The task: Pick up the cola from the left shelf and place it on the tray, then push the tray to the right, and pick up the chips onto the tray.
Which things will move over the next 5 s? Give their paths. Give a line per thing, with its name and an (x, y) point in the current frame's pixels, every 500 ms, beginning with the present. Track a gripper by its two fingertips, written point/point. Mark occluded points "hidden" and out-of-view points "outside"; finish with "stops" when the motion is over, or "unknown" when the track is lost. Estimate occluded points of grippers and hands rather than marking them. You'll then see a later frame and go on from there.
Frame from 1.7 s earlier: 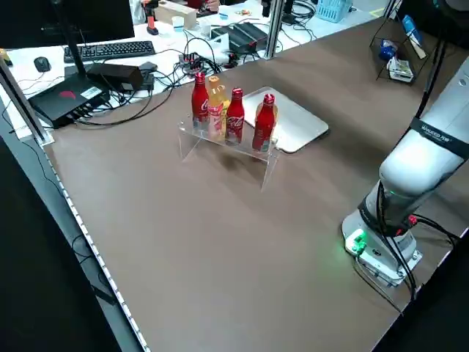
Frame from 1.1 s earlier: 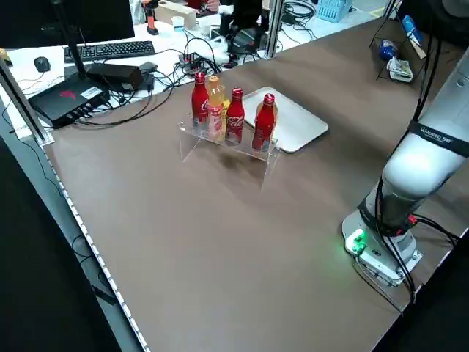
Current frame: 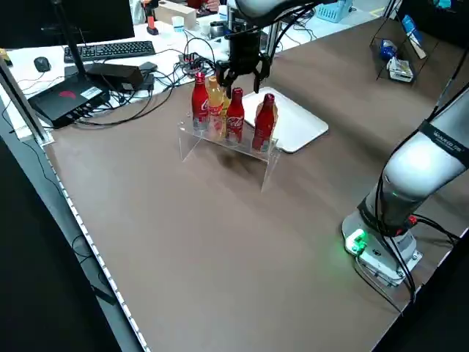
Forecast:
red cola bottle: (235, 119) (235, 119) (235, 119) (235, 117) (235, 95) (244, 83) (264, 80) (275, 84) (277, 95) (278, 102) (278, 102)
left gripper: (229, 98)/(256, 92) (230, 99)/(251, 96) (231, 101)/(247, 98) (232, 100)/(244, 98) (232, 75)/(245, 73) (242, 61)/(253, 60) (262, 61)/(272, 60) (274, 66)/(282, 65) (275, 79)/(282, 77) (272, 90)/(280, 87) (261, 102)/(272, 97)

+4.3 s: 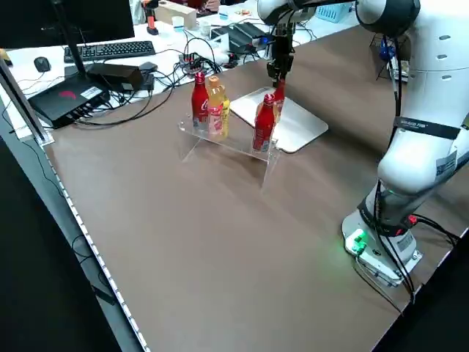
red cola bottle: (278, 102) (278, 102) (278, 102) (278, 102) (278, 102) (280, 101) (290, 98) (304, 95) (329, 89) (343, 86) (348, 84)
white rectangular tray: (279, 120) (279, 120) (279, 120) (279, 120) (279, 120) (281, 119) (292, 115) (305, 110) (329, 105) (342, 102) (347, 100)
teal chips packet: hidden hidden hidden (443, 3) (443, 3) (443, 3) (443, 3) (443, 3) hidden hidden (376, 54)
left gripper: (276, 87)/(283, 84) (264, 98)/(274, 94) (253, 110)/(266, 103) (245, 120)/(259, 112) (248, 123)/(256, 118) (253, 124)/(257, 122) (266, 122)/(270, 120) (282, 119)/(286, 117) (307, 112)/(311, 110) (321, 108)/(325, 106) (322, 103)/(327, 100)

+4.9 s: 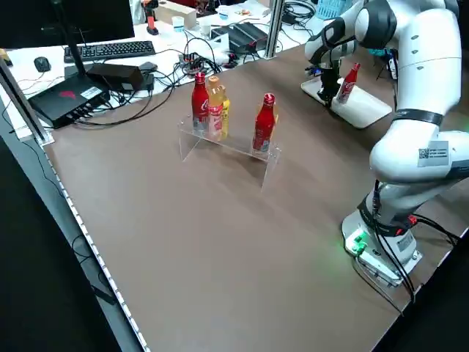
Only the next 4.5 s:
teal chips packet: (377, 51) (372, 62) (366, 74) (361, 85) (360, 87) stops
left gripper: (326, 107)/(330, 105) (312, 91)/(320, 88) (297, 75)/(311, 70) (284, 60)/(302, 54) outside outside outside outside outside outside
right gripper: (374, 46)/(379, 48) (368, 57)/(373, 59) (361, 69)/(366, 70) (355, 79)/(361, 80) (352, 73)/(360, 75) (350, 67)/(359, 70) outside outside outside outside

